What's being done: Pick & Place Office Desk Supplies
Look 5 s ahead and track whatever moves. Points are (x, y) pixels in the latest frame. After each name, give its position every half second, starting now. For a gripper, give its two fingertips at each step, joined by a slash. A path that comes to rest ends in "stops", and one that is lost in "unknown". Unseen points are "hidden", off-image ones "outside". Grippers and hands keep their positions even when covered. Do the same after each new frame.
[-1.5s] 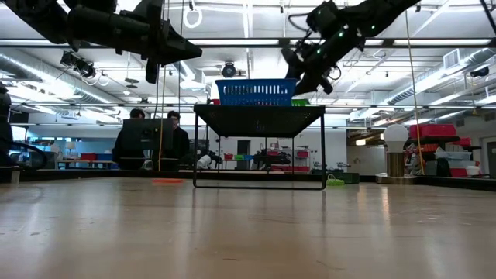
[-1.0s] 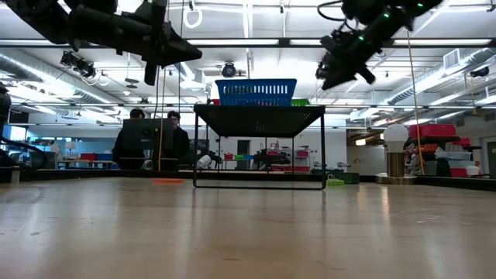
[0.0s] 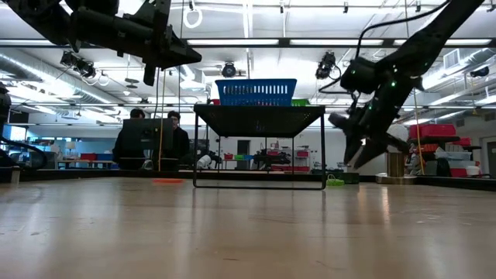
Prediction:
large green paper clip: (335, 182) (337, 182) (339, 182) (343, 174) (346, 149) (319, 182) (319, 182) (320, 181) (330, 174) (336, 139) (299, 64)
robot's left gripper: (201, 58)/(201, 58) (201, 58)/(201, 58) (201, 58)/(201, 58) (201, 59)/(201, 59) (194, 72)/(195, 72) (192, 86)/(192, 85) (192, 86)/(192, 85) (192, 87)/(192, 87) stops
robot's right gripper: (345, 164)/(354, 167) (338, 181)/(347, 184) (336, 181)/(346, 185) (349, 185)/(352, 185) (342, 113)/(342, 113) (322, 70)/(323, 70) (342, 140)/(345, 142) (330, 174)/(340, 179) (335, 182)/(336, 182) (346, 136)/(346, 136) (294, 50)/(294, 50)

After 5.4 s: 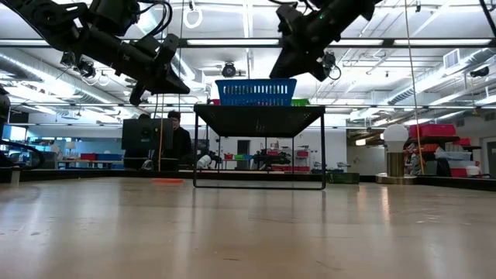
large orange paper clip: (167, 181) (167, 181) (167, 181) (167, 179) (168, 162) (188, 108) (208, 54) (228, 40) (253, 21) (267, 52) (278, 78)
robot's left gripper: (189, 91)/(190, 91) (175, 115)/(176, 115) (152, 165)/(161, 163) (149, 183)/(156, 182) (154, 160)/(154, 160) (185, 80)/(185, 80) (208, 53)/(208, 53) (228, 33)/(228, 33) (244, 20)/(244, 19) (240, 22)/(242, 18) (229, 24)/(233, 17)
robot's right gripper: (270, 79)/(272, 82) (269, 41)/(279, 55) (297, 19)/(303, 30) (298, 18)/(304, 29) (300, 16)/(306, 27) (290, 14)/(296, 28) (278, 12)/(285, 32) (250, 3)/(256, 26) (248, 9)/(253, 26) (255, 20)/(255, 21) (282, 86)/(282, 86)

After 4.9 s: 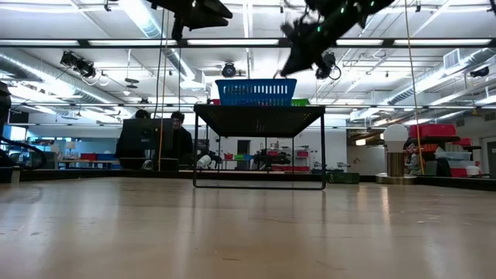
yellow and green crayon box: (342, 178) (342, 178) (342, 178) (342, 178) (342, 178) (351, 179) (357, 179) (357, 179) (377, 181) (381, 182) (384, 182)
robot's right gripper: (279, 71)/(279, 71) (284, 93)/(290, 97) (323, 102)/(326, 103) (334, 149)/(335, 149) (337, 163)/(338, 163) (352, 173)/(352, 173) (364, 147)/(364, 147) (347, 168)/(347, 168) (365, 176)/(365, 176) (377, 152)/(377, 152) (333, 132)/(333, 133)

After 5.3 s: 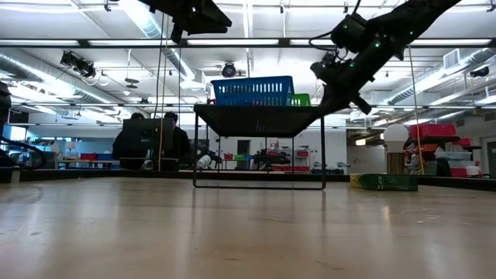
yellow and green crayon box: (384, 182) (384, 182) (384, 182) (384, 182) (384, 182) (384, 182) (384, 182) (383, 174) (381, 128) (356, 94) (243, 107)
robot's left gripper: (227, 30)/(232, 24) (227, 30)/(232, 24) (227, 31)/(231, 25) (227, 32)/(231, 26) (228, 31)/(232, 25) (229, 31)/(232, 24) (229, 30)/(233, 23) (229, 32)/(232, 26) (230, 35)/(233, 26) (223, 32)/(223, 31) (222, 27)/(222, 26)
robot's right gripper: (317, 119)/(317, 119) (302, 119)/(302, 120) (301, 113)/(301, 113) (313, 109)/(317, 112) (372, 145)/(373, 148) (363, 167)/(365, 174) (371, 177)/(372, 183) (377, 176)/(377, 176) (381, 137)/(381, 137) (351, 60)/(351, 60) (248, 70)/(248, 70)

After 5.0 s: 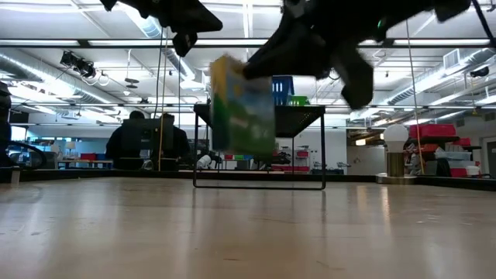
yellow and green crayon box: (243, 107) (234, 149) (235, 149) (236, 150) (237, 150) (237, 150) (243, 150) (245, 150) (246, 150) (244, 150) (235, 141)
robot's left gripper: (222, 27)/(222, 26) (217, 34)/(217, 33) (214, 38)/(214, 37) (191, 58)/(191, 57) (192, 127)/(192, 127) (215, 117)/(215, 117) (237, 114)/(237, 113) (217, 59)/(216, 58) (190, 21)/(190, 20) (192, 4)/(192, 3) (196, 35)/(188, 16)
robot's right gripper: (248, 70)/(248, 70) (235, 110)/(235, 108) (244, 116)/(236, 96) (275, 58)/(276, 56) (273, 118)/(274, 118) (259, 140)/(260, 141) (248, 130)/(249, 130) (291, 92)/(298, 105) (218, 134)/(263, 160) (237, 161)/(268, 171) (236, 156)/(252, 160)

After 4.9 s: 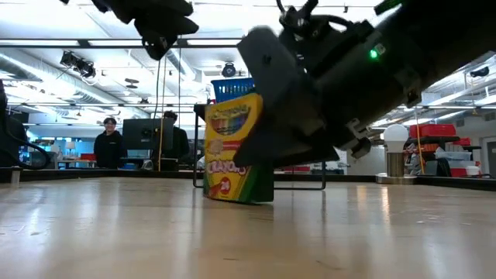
yellow and green crayon box: (239, 149) (219, 108) (219, 76) (220, 40) (212, 26) (197, 25) (192, 11) (188, 0) hidden hidden hidden
robot's left gripper: (197, 30)/(193, 15) (205, 37)/(184, 1) (196, 63)/(186, 36) (209, 44)/(196, 13) (204, 18)/(198, 3) (190, 15)/(184, 3) (194, 19)/(189, 6) outside outside outside outside
robot's right gripper: (238, 163)/(257, 167) (218, 90)/(231, 100) (214, 51)/(225, 64) (214, 16)/(225, 31) (211, 1)/(223, 18) outside/(230, 28) (217, 10)/(224, 26) outside outside outside outside

